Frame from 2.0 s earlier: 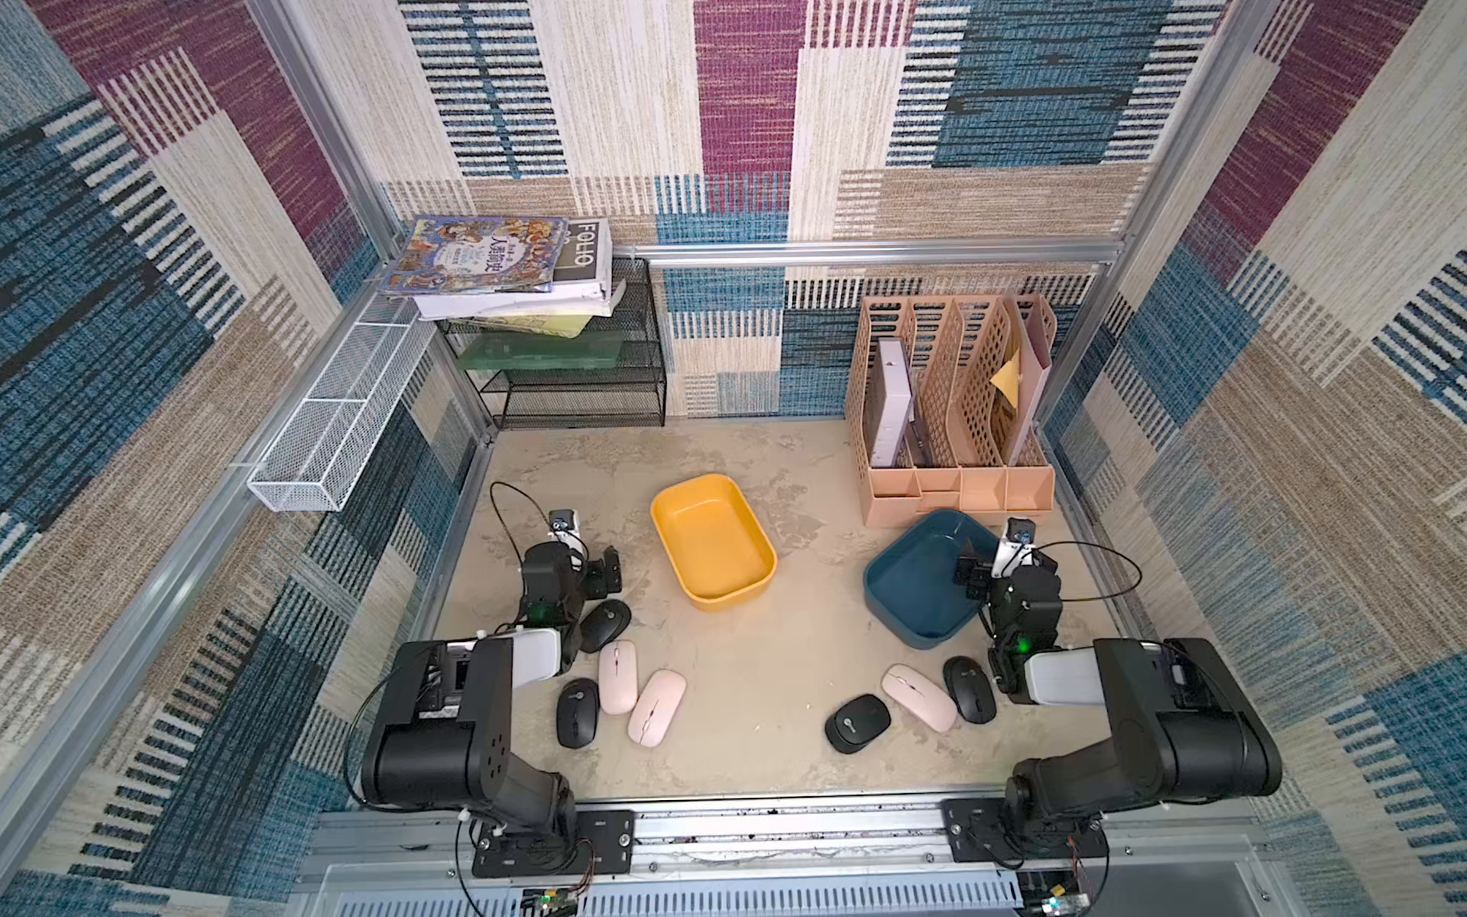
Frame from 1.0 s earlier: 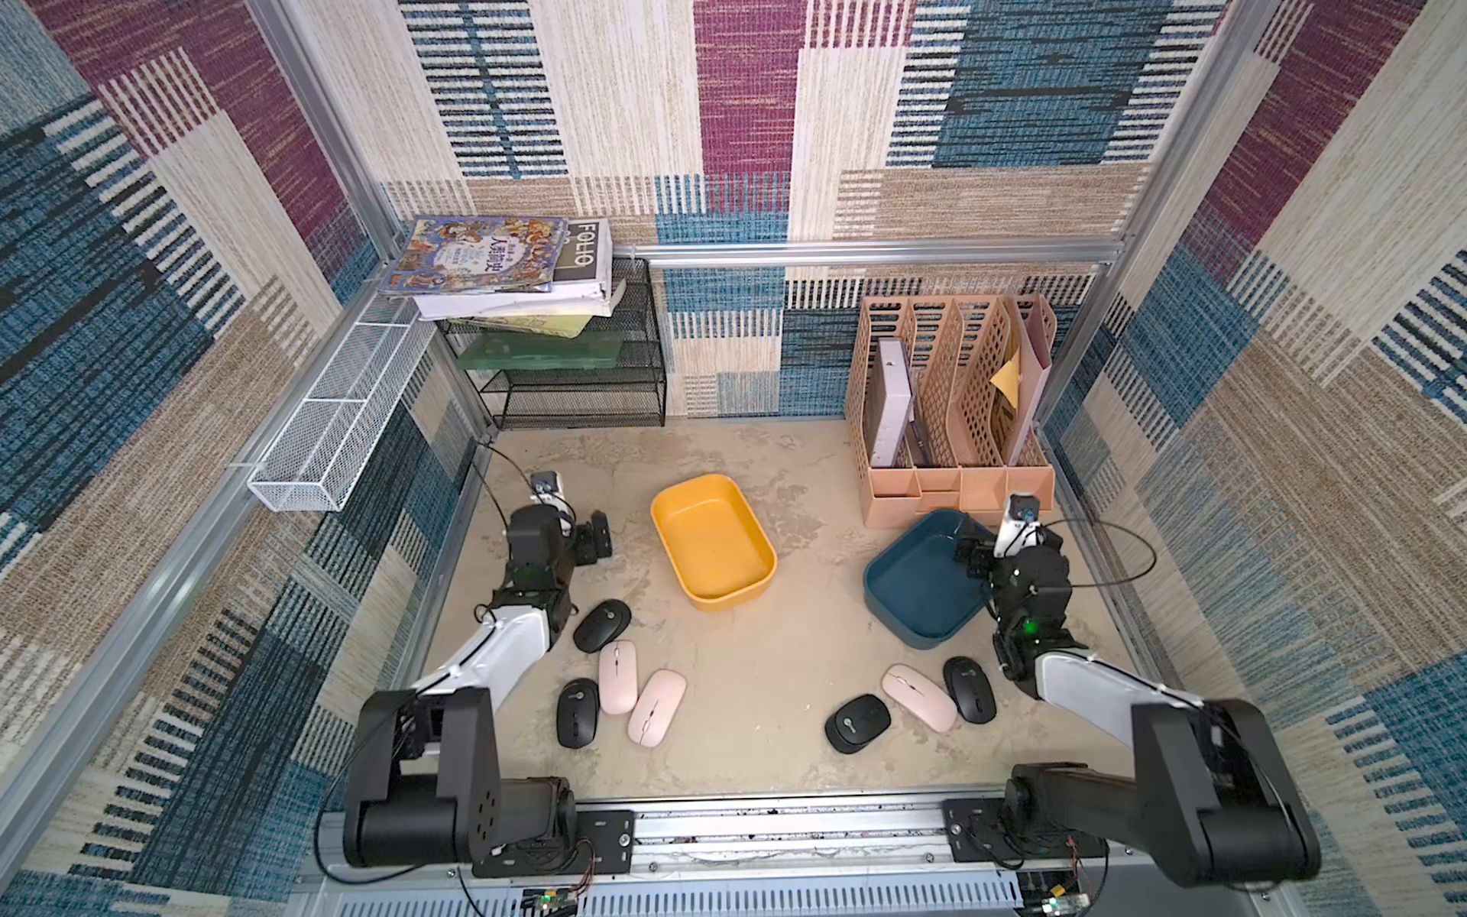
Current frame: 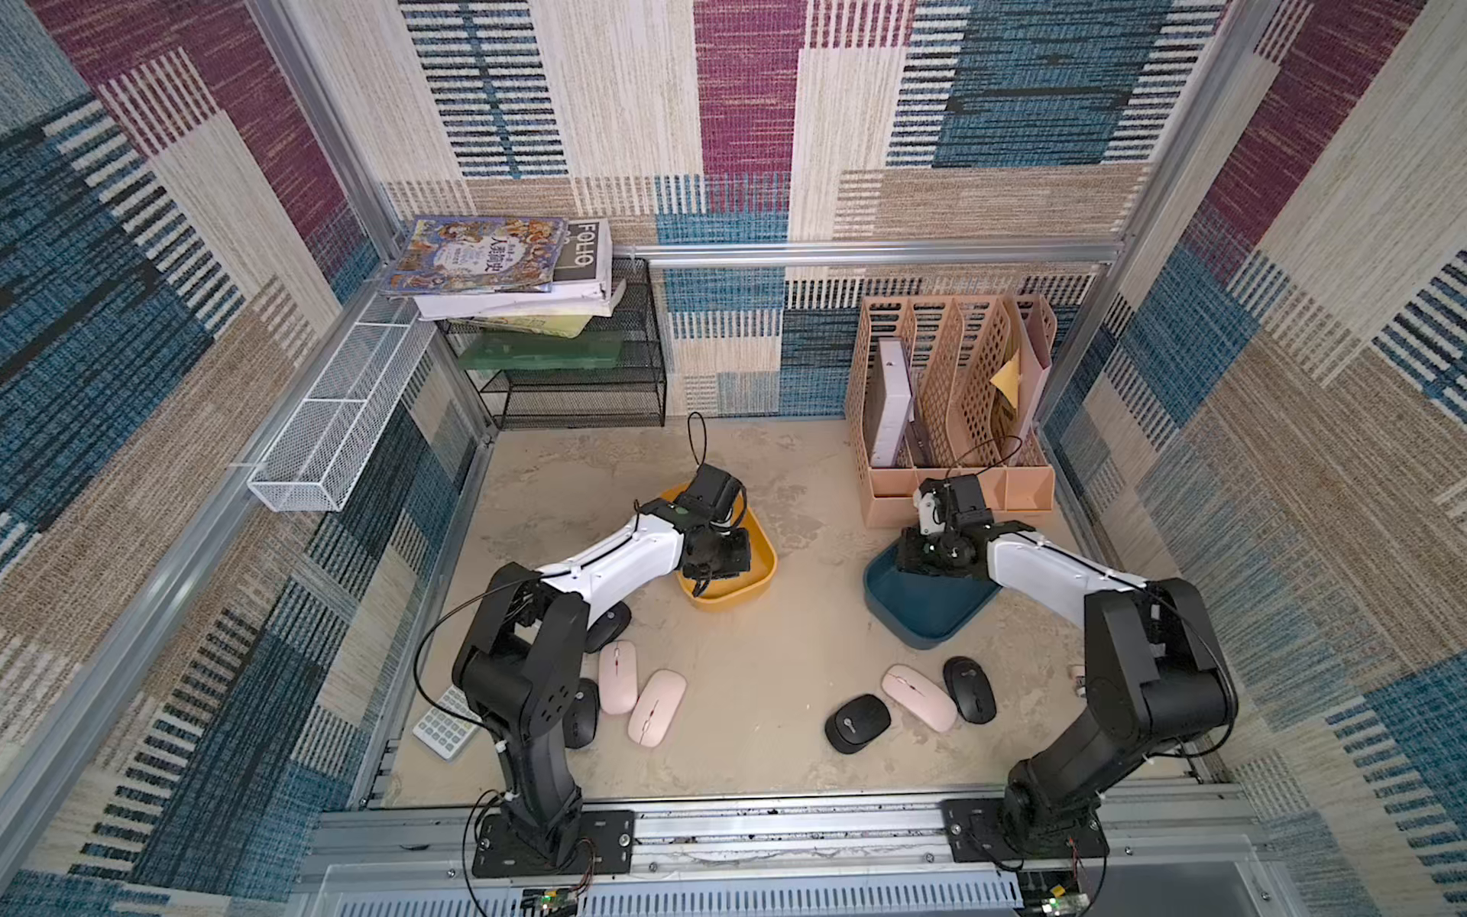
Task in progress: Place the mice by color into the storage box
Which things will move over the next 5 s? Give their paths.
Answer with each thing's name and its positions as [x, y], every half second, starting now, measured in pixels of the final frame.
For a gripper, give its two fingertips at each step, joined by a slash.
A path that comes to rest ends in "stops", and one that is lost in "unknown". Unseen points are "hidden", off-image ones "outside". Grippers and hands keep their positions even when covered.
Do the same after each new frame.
yellow storage box: [713, 541] [706, 566] stops
teal storage box: [940, 578] [900, 573] [871, 578] [866, 580] [866, 580] [855, 584] [830, 572] [818, 562] stops
robot's left gripper: [735, 566]/[741, 566] [701, 618]/[709, 618] [682, 602]/[699, 602] [683, 563]/[719, 562] [667, 579]/[712, 579] [636, 580]/[685, 580] [625, 595]/[675, 596] [622, 600]/[672, 600] [655, 630]/[710, 631] [654, 648]/[707, 647] [653, 650]/[707, 649]
robot's right gripper: [901, 555]/[903, 555] [839, 564]/[840, 564] [812, 598]/[813, 598] [925, 589]/[964, 603] [904, 599]/[938, 618] [894, 572]/[897, 573] [859, 540]/[863, 540] [847, 520]/[885, 520] [885, 635]/[938, 625] [873, 678]/[930, 661] [888, 712]/[947, 692]

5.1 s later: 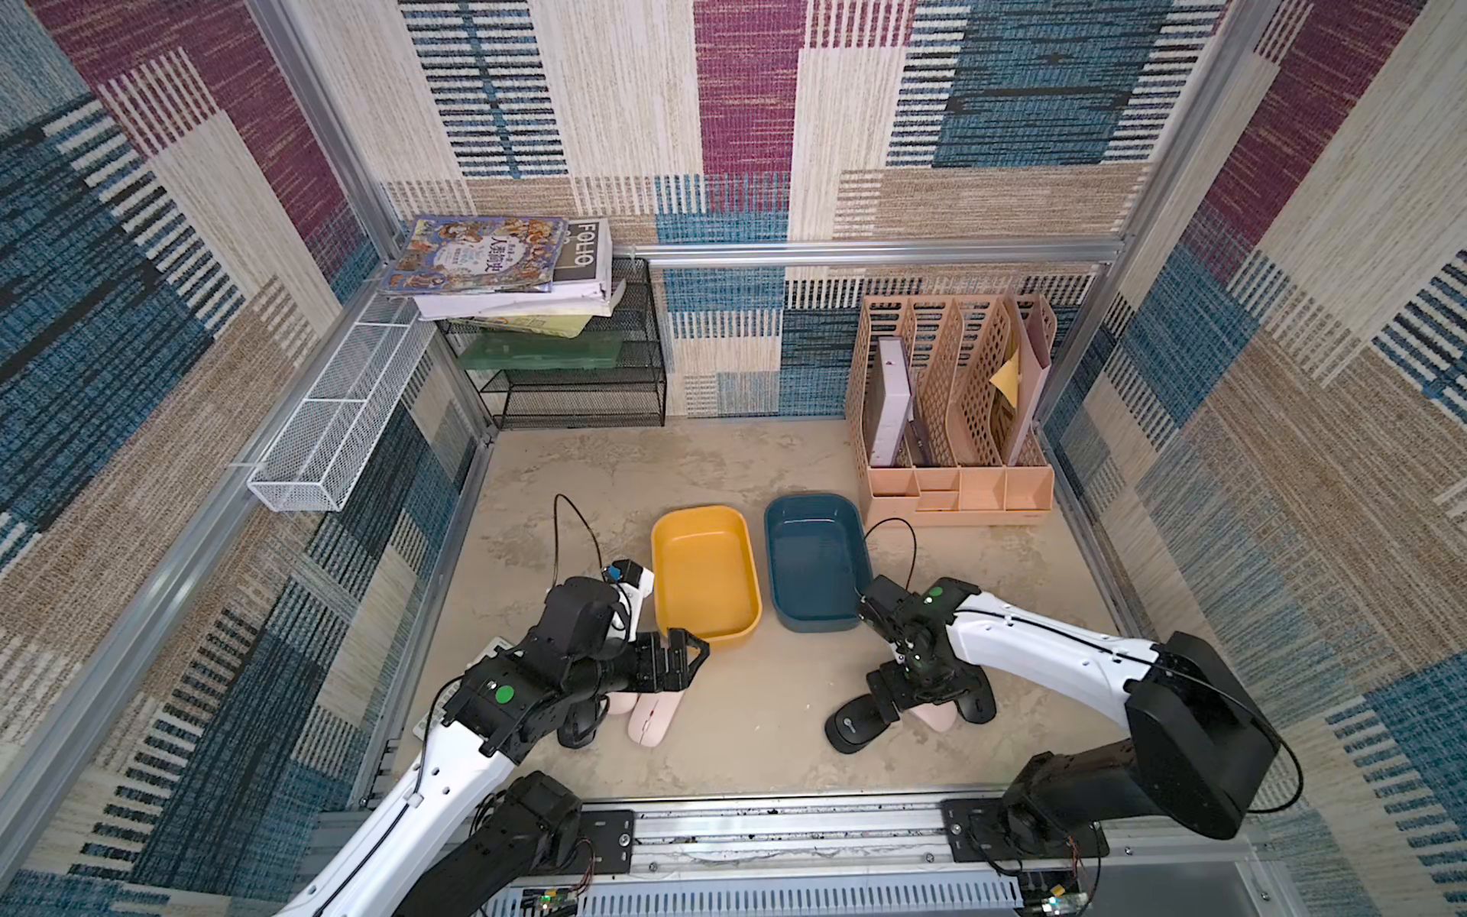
pink mouse: [919, 697] [924, 697] [922, 689] [885, 600] [844, 578] [814, 585] [795, 589] stops
robot's left gripper: [653, 650]/[707, 650] [656, 652]/[711, 651] [656, 653]/[710, 651] [646, 638]/[702, 636] [631, 645]/[689, 643] [625, 657]/[683, 653] [623, 662]/[681, 657] [623, 690]/[683, 676] [621, 707]/[685, 702] stops
robot's right gripper: [891, 713]/[949, 692] [899, 702]/[945, 687] [903, 700]/[939, 689] [877, 600]/[912, 599] [797, 563]/[827, 564] [788, 588]/[818, 589] [781, 579]/[818, 582] [780, 549]/[824, 549] [793, 573]/[838, 566] [800, 581]/[845, 573] [808, 585]/[852, 576]

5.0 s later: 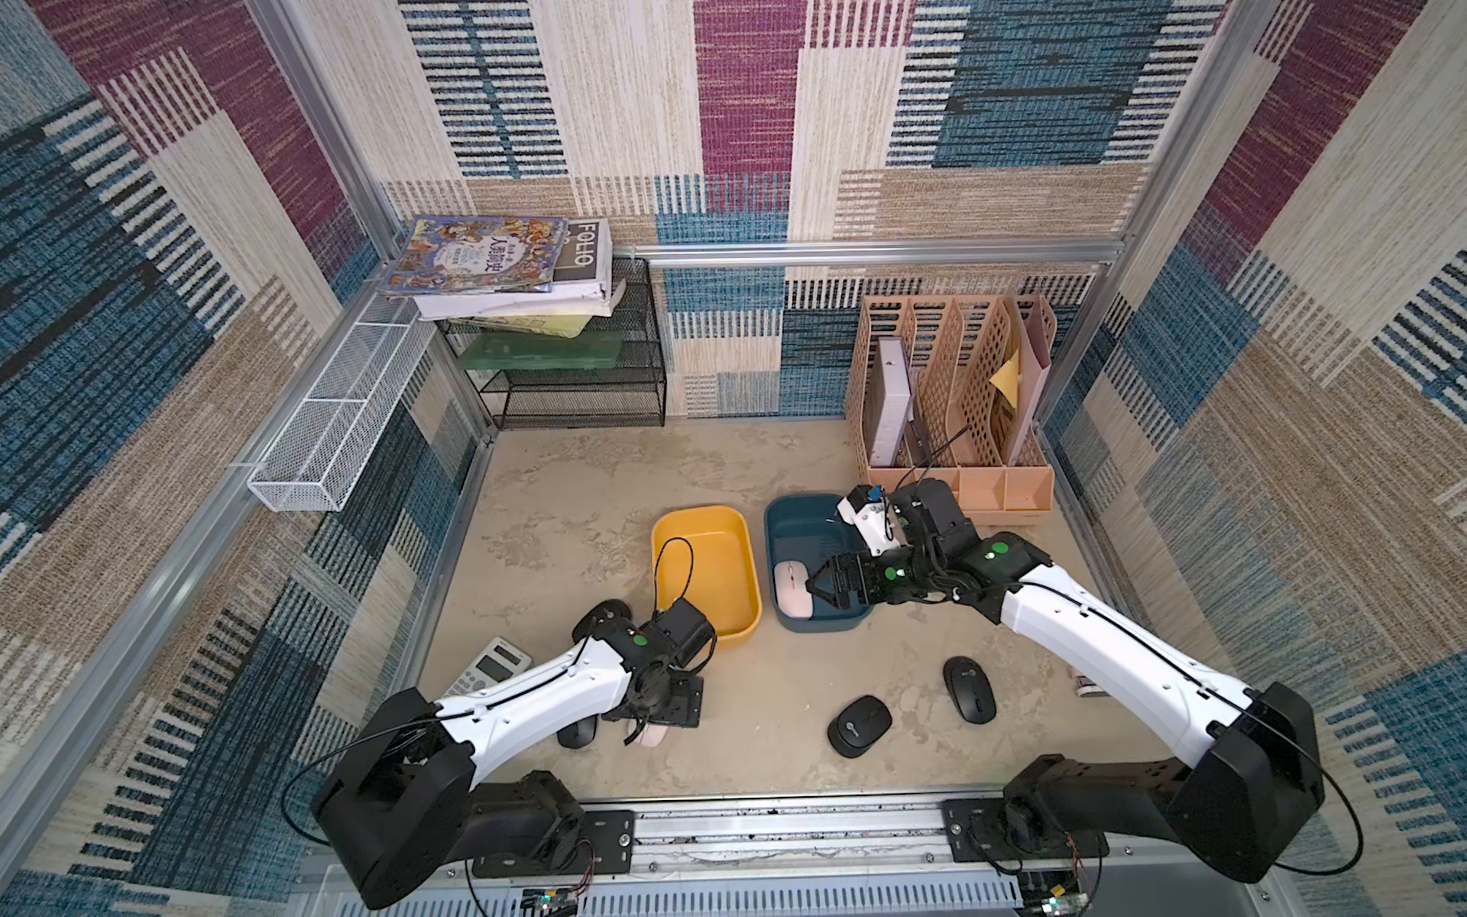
pink mouse: [658, 708] [675, 707] hidden hidden hidden hidden hidden [743, 724] [743, 724] hidden hidden
robot's left gripper: [633, 708]/[689, 712] [657, 716]/[696, 723] [698, 717]/[731, 736] [742, 696]/[764, 732] [735, 708]/[739, 750] [744, 671]/[755, 739] [626, 624]/[689, 660] [599, 640]/[666, 661] stops
robot's right gripper: [808, 585]/[852, 576] [818, 578]/[862, 571] [836, 583]/[881, 576] [870, 590]/[914, 587] [867, 604]/[910, 601] [866, 603]/[907, 599] [784, 629]/[817, 607] [746, 758]/[748, 690] [749, 759]/[744, 691] [744, 756]/[740, 702] [738, 735]/[742, 696]

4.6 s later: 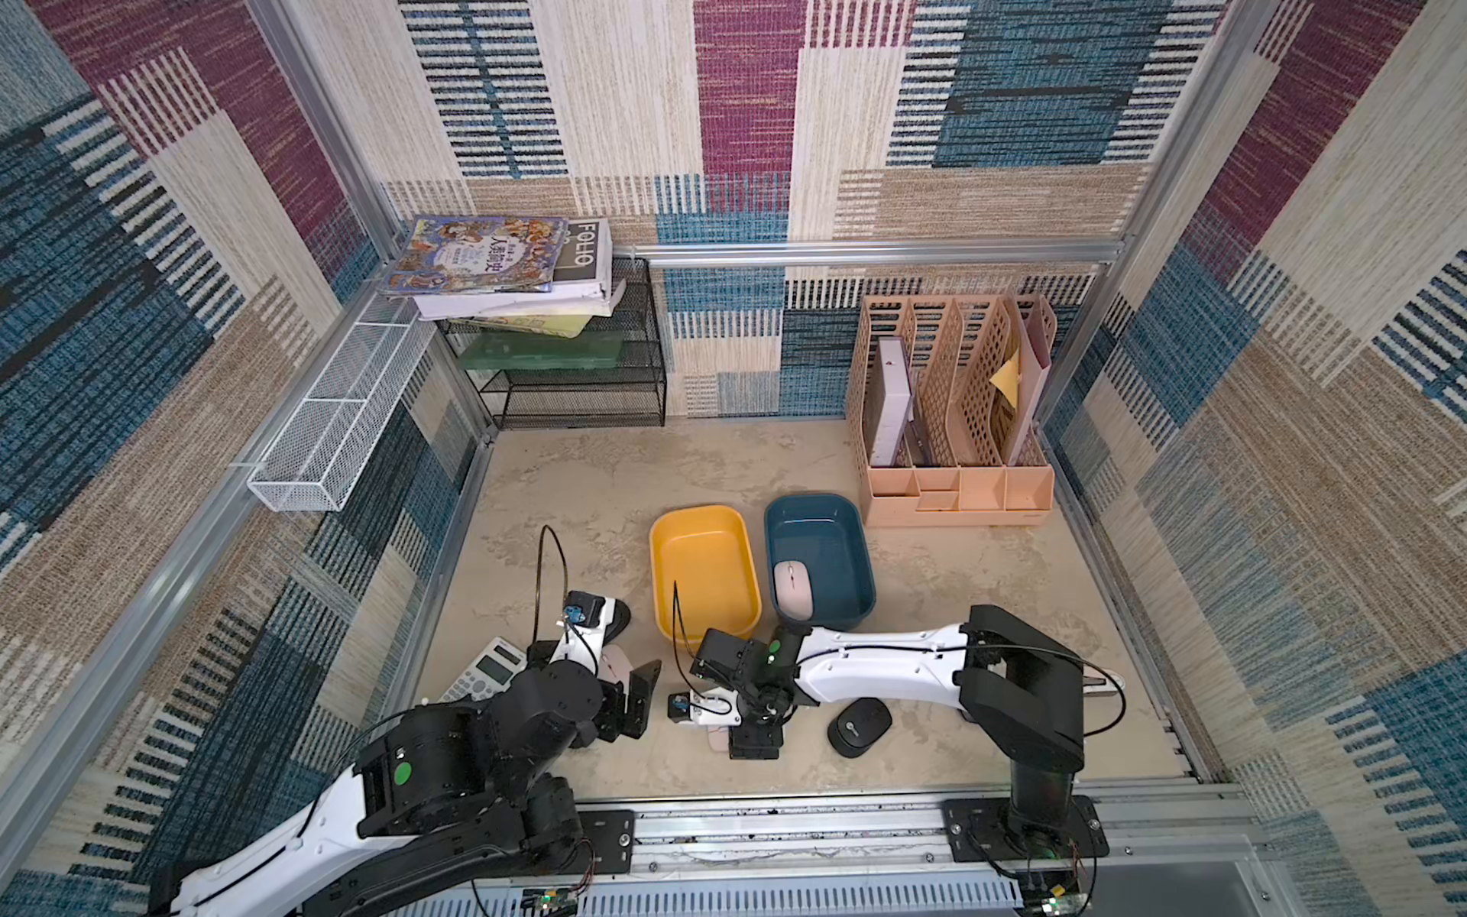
pink mouse: hidden hidden hidden [844, 550] [838, 570] [836, 584] stops
robot's left gripper: [591, 644]/[660, 665] [590, 640]/[659, 664] [588, 637]/[658, 660] [597, 639]/[666, 662] [601, 644]/[669, 665] [600, 645]/[668, 665] [600, 645]/[668, 665] [585, 676]/[654, 671] [594, 703]/[655, 677] [603, 702]/[659, 675] [604, 689]/[643, 670]
robot's right gripper: [743, 754]/[740, 704] [735, 728]/[740, 689] [784, 552]/[812, 537] [825, 545]/[857, 544] [821, 568]/[853, 566] [820, 577]/[852, 575] [812, 575]/[851, 572] [788, 553]/[842, 543] [790, 570]/[838, 550] [796, 582]/[843, 559] [800, 587]/[846, 563]

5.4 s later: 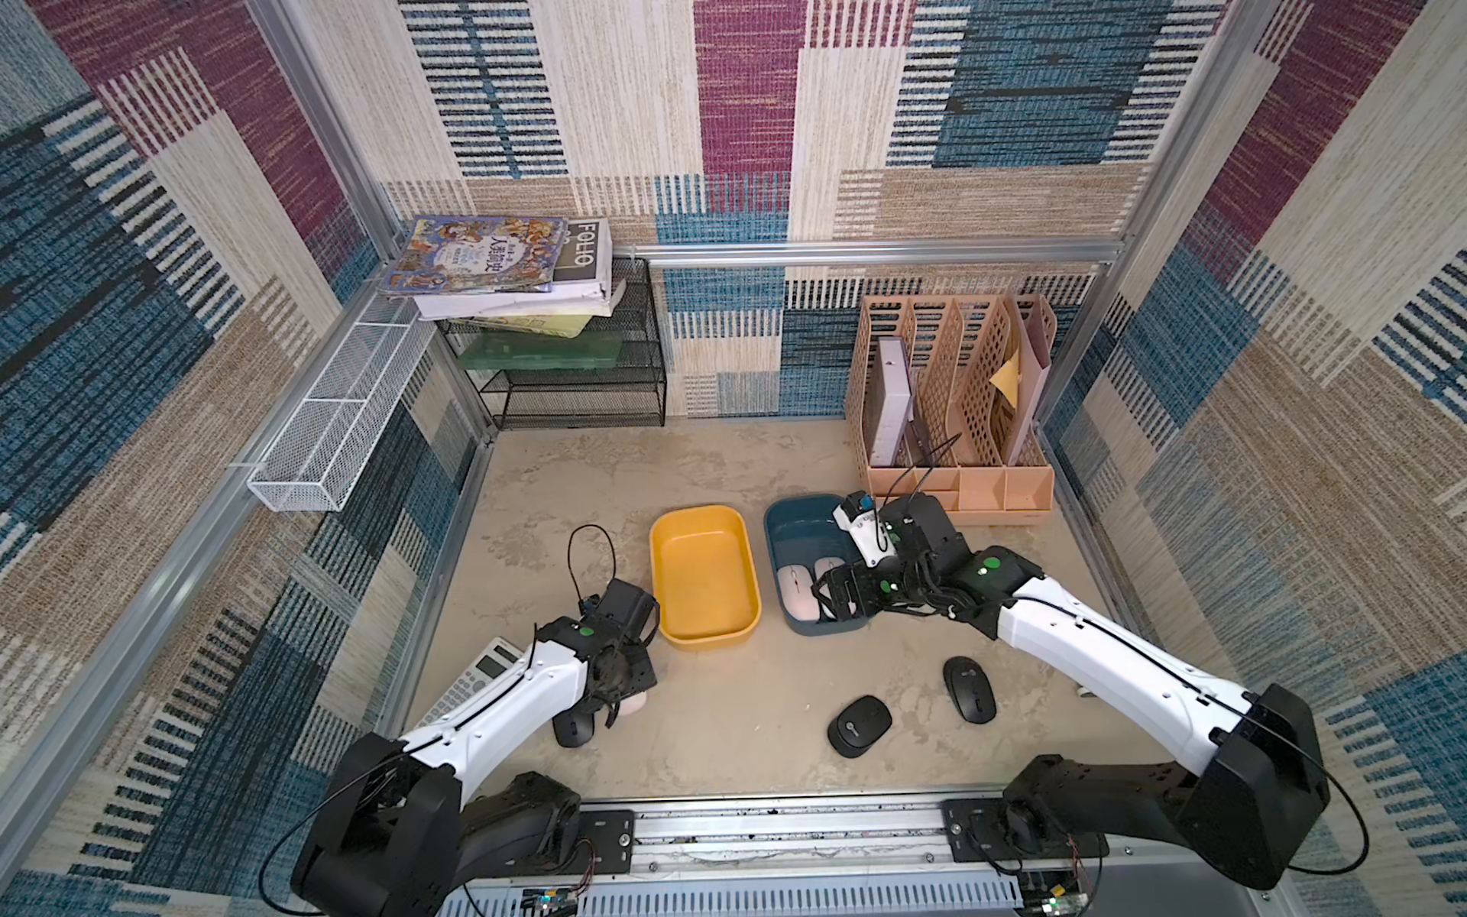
pink mouse: [626, 676] [663, 679] [756, 713] [770, 715] [770, 715] [770, 715] [770, 715] [769, 713] [770, 681] [811, 557] [809, 521]
robot's left gripper: [606, 691]/[641, 675] [640, 693]/[677, 682] [745, 717]/[784, 719] [746, 716]/[796, 717] [655, 646]/[713, 637] [596, 650]/[657, 651] [586, 661]/[645, 668] [616, 660]/[670, 678] [632, 662]/[684, 684] [656, 655]/[706, 680] [663, 646]/[713, 667]
robot's right gripper: [815, 589]/[862, 569] [842, 581]/[891, 567] [854, 585]/[904, 573] [859, 596]/[909, 585] [828, 648]/[878, 644] [747, 696]/[804, 689] [738, 721]/[798, 713] [754, 723]/[788, 720] [744, 693]/[780, 685] [800, 550]/[833, 548] [794, 523]/[824, 518]

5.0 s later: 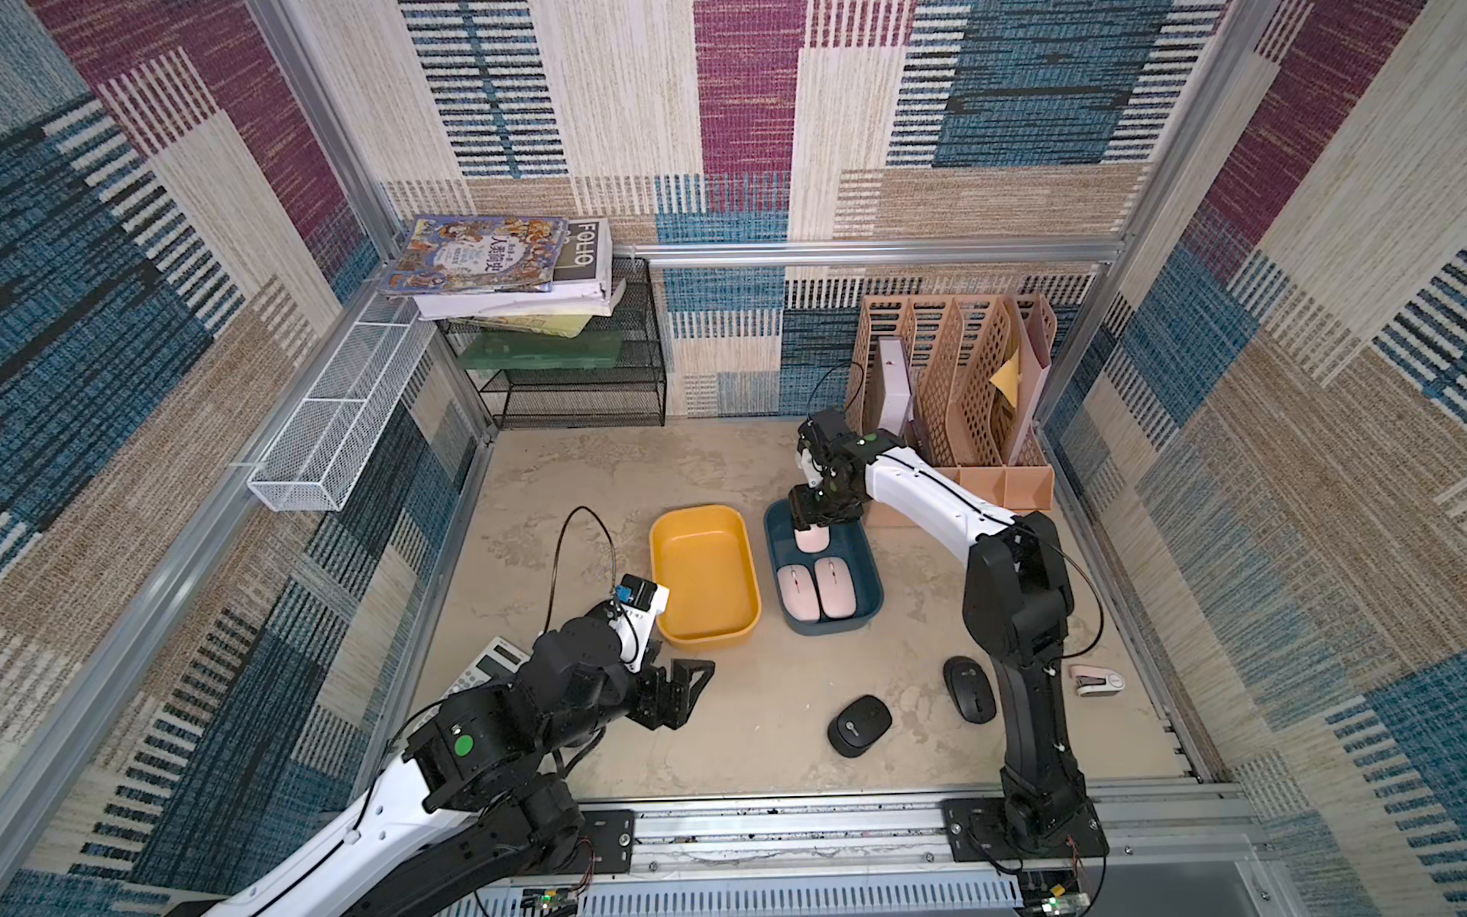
robot's left gripper: [663, 647]/[713, 668] [664, 648]/[714, 668] [666, 648]/[716, 668] [666, 648]/[717, 667] [669, 651]/[719, 670] [787, 699]/[832, 744] [841, 720]/[885, 766] [841, 716]/[883, 762] [846, 719]/[874, 751] [800, 667]/[835, 690] [682, 607]/[721, 610]
robot's right gripper: [794, 524]/[824, 519] [796, 535]/[825, 530] [794, 541]/[823, 535] [782, 521]/[830, 513] [808, 531]/[860, 520] [926, 592]/[983, 597] [932, 585]/[987, 592] [934, 589]/[989, 595] [933, 587]/[987, 592] [936, 573]/[991, 580] [923, 574]/[975, 582]

